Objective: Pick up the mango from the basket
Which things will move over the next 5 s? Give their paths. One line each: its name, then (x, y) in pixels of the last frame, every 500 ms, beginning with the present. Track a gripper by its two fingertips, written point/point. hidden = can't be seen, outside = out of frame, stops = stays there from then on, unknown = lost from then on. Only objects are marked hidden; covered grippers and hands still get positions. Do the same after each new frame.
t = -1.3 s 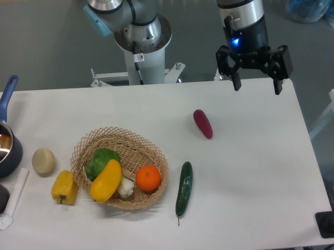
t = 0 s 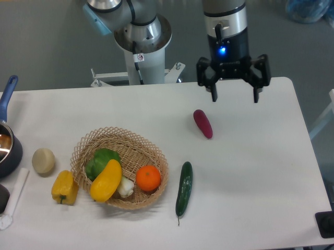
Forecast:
gripper: (257, 98)/(219, 99) (217, 114)/(180, 114) (178, 144)/(144, 138) (157, 166)/(126, 157) (144, 173)/(114, 163) (139, 177)/(110, 167) (132, 181)/(105, 170) (132, 183)/(105, 172) (131, 184)/(104, 173) (131, 184)/(104, 173) (128, 184)/(108, 176)

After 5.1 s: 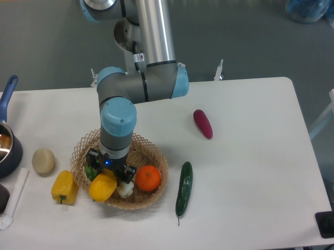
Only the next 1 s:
yellow mango: (104, 182) (104, 182) (137, 178)
gripper: (127, 183)/(109, 177) (125, 183)/(109, 177) (157, 178)/(138, 174)

